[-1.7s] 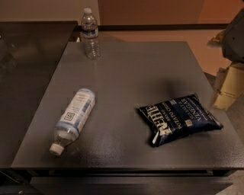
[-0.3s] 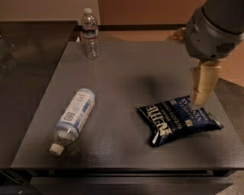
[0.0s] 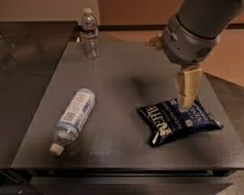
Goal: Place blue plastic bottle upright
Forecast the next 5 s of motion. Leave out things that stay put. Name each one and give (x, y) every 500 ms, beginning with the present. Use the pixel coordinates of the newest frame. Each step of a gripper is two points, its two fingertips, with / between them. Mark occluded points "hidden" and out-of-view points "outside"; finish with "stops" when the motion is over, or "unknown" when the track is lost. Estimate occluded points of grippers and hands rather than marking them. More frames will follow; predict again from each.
blue-labelled plastic bottle: (74, 120) (74, 120) (74, 120) (74, 120) (74, 120) (74, 120) (74, 120) (75, 120) (77, 123) (71, 113) (65, 104)
robot gripper with tan fingers: (145, 45)/(183, 110) (114, 57)/(165, 112) (86, 74)/(148, 116) (68, 87)/(132, 117) (56, 94)/(119, 119) (49, 99)/(112, 122) (48, 104)/(110, 127) (50, 112)/(104, 132) (59, 125)/(88, 136) (54, 115)/(80, 127) (49, 105)/(72, 119)

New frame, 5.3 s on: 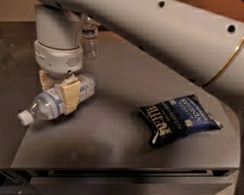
blue-labelled plastic bottle: (61, 98) (56, 80) (56, 67) (61, 60) (65, 54) (71, 54) (77, 54) (83, 55) (88, 56) (91, 58) (93, 61)
robot gripper with tan fingers: (46, 98)/(67, 114) (45, 77)/(61, 96) (48, 63)/(60, 83) (54, 56)/(61, 76) (58, 50)/(62, 70) (64, 49)/(66, 68) (70, 48)/(71, 67) (76, 49)/(76, 65) (81, 49)/(81, 65) (86, 51)/(84, 66) (87, 54)/(86, 69)

